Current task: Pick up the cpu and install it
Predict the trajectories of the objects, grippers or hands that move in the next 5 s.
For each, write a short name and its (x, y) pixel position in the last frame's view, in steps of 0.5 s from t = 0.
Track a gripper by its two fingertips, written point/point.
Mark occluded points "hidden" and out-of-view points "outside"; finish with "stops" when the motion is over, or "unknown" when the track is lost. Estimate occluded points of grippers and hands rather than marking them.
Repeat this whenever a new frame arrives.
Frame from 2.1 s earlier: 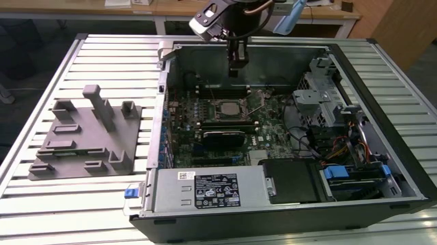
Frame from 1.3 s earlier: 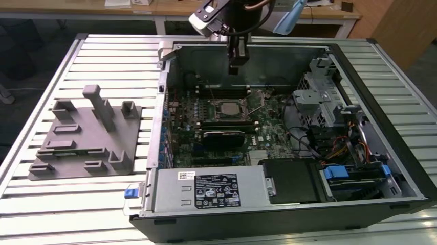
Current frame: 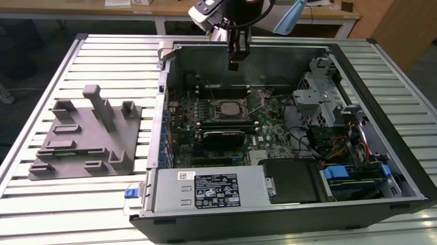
gripper: (232, 73)/(232, 73) (232, 72)/(232, 72) (232, 70)/(232, 70) (232, 69)/(232, 69) (232, 67)/(232, 67) (232, 66)/(232, 66) (232, 65)/(232, 64) (232, 63)/(232, 63) stops

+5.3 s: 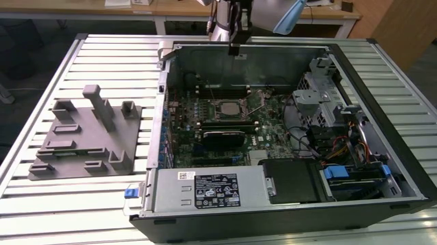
gripper: (232, 59)/(232, 59) (232, 57)/(232, 57) (232, 58)/(232, 58) (232, 59)/(232, 59) (233, 59)/(233, 59) (234, 60)/(234, 59) (236, 60)/(236, 60) (238, 60)/(238, 60) stops

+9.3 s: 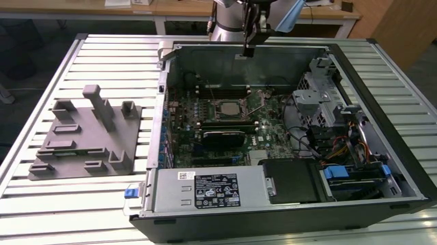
gripper: (246, 60)/(246, 60) (247, 60)/(247, 60) (247, 60)/(247, 60) (248, 60)/(248, 60) (248, 60)/(248, 60) (249, 61)/(249, 60) (250, 62)/(250, 62) (250, 65)/(250, 65) (250, 68)/(250, 67) (252, 70)/(252, 69) (254, 71)/(254, 71)

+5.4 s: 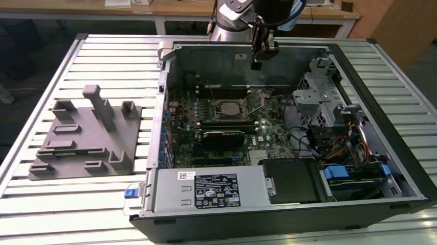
gripper: (254, 73)/(254, 73) (254, 74)/(254, 74) (256, 77)/(256, 77) (255, 80)/(255, 80) (255, 82)/(255, 82) (257, 85)/(257, 85) (258, 88)/(258, 88) (258, 90)/(258, 90) (262, 92)/(262, 92) (263, 93)/(263, 93) (264, 95)/(264, 95)

